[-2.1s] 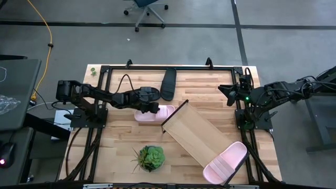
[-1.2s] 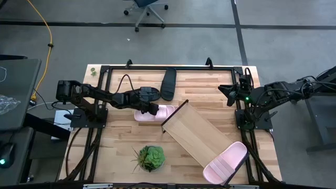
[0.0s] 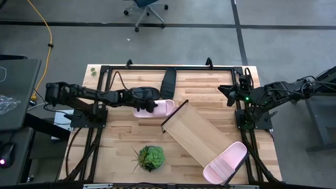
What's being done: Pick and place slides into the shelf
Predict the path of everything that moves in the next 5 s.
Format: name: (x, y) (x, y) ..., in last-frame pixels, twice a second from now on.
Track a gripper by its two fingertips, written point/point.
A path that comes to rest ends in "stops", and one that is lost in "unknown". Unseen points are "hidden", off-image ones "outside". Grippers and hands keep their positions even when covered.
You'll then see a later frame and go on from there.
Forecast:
pink slide: (154, 109) (151, 100) (151, 87) (159, 83) (166, 82) (173, 93) (176, 102) (176, 108) (178, 111) (180, 114) (181, 114)
robot's left gripper: (157, 105)/(157, 105) (153, 97)/(153, 97) (152, 84)/(152, 84) (156, 79)/(156, 79) (164, 83)/(164, 83) (170, 96)/(170, 96) (173, 104)/(173, 104) (172, 112)/(172, 112) (175, 113)/(175, 113) (179, 116)/(179, 116) (179, 116)/(179, 116)
robot's right gripper: (218, 88)/(219, 86) (218, 88)/(219, 86) (218, 87)/(219, 86) (218, 88)/(219, 86) (217, 89)/(219, 88) (217, 90)/(218, 89) (207, 96)/(208, 95) (189, 98)/(190, 97) (183, 99)/(185, 97) (183, 99)/(185, 97) (179, 102)/(181, 101)

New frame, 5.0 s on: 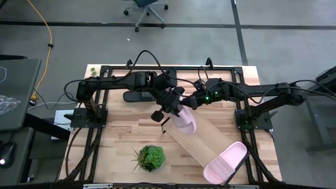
pink slide: (181, 114) (181, 114) (181, 113) (183, 111) (195, 103) (207, 97) (211, 99) (211, 102) (210, 107) (210, 109) (215, 104)
robot's left gripper: (179, 116)/(179, 116) (179, 116)/(179, 116) (180, 115)/(179, 116) (181, 112)/(177, 118) (181, 107)/(178, 112) (183, 96)/(181, 100) (182, 92)/(180, 95) (173, 82)/(172, 85) (170, 83)/(170, 85) stops
robot's right gripper: (179, 102)/(181, 101) (178, 102)/(180, 101) (178, 101)/(180, 100) (180, 101)/(181, 100) (192, 95)/(194, 94) (212, 89)/(213, 89) (215, 93)/(217, 93) (217, 96)/(218, 96) (215, 101)/(216, 102) (215, 104)/(216, 104) (222, 97)/(222, 98)

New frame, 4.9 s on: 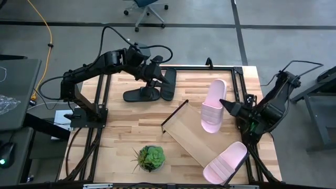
pink slide: (214, 106) (220, 98) (225, 90) (231, 80) (241, 69) (248, 67) (243, 70) (227, 82) (215, 96) (208, 111) (206, 118)
robot's right gripper: (220, 99)/(221, 99) (227, 91)/(228, 91) (233, 83)/(233, 83) (238, 75)/(238, 76) (248, 65)/(248, 65) (256, 62)/(257, 63) (252, 65)/(253, 66) (233, 79)/(234, 80) (222, 92)/(222, 93) (215, 106)/(215, 106) (211, 113)/(211, 114)

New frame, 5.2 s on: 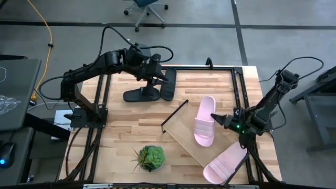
pink slide: (205, 121) (204, 125) stops
robot's right gripper: (211, 114)/(211, 115) (209, 118)/(209, 119) (208, 121)/(209, 122) (208, 121)/(209, 122) (208, 123)/(210, 124) (214, 117)/(216, 117) (221, 115)/(225, 114) (220, 117)/(222, 115) (211, 121)/(212, 118) (208, 127)/(208, 124) (209, 132)/(209, 129)

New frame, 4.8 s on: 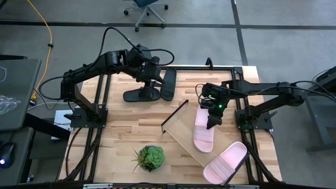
pink slide: (204, 128) (204, 128) (203, 134) (201, 137) (205, 141) (208, 147) (208, 151) (213, 153) stops
robot's right gripper: (208, 129)/(208, 126) (208, 132)/(208, 131) (206, 136)/(206, 136) (202, 139)/(202, 139) (205, 143)/(205, 143) (208, 148)/(208, 148) (208, 155)/(208, 155) (212, 156)/(212, 156) (214, 155)/(214, 155) (215, 155)/(216, 154) (214, 153)/(216, 152)

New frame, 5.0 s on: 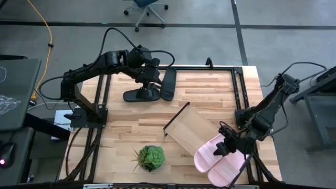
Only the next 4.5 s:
robot's left gripper: (163, 86)/(162, 88) (163, 86)/(162, 88) (164, 84)/(163, 87) (163, 81)/(163, 84) (162, 76)/(162, 79) (161, 76)/(160, 78) (152, 73)/(152, 75) (139, 70)/(139, 72) (135, 80)/(136, 82) (138, 90)/(139, 92)
robot's right gripper: (214, 154)/(216, 153) (218, 141)/(220, 140) (218, 112)/(219, 112) (219, 103)/(220, 102) (219, 95)/(220, 94) (214, 89)/(216, 88) (208, 81)/(209, 80) stops

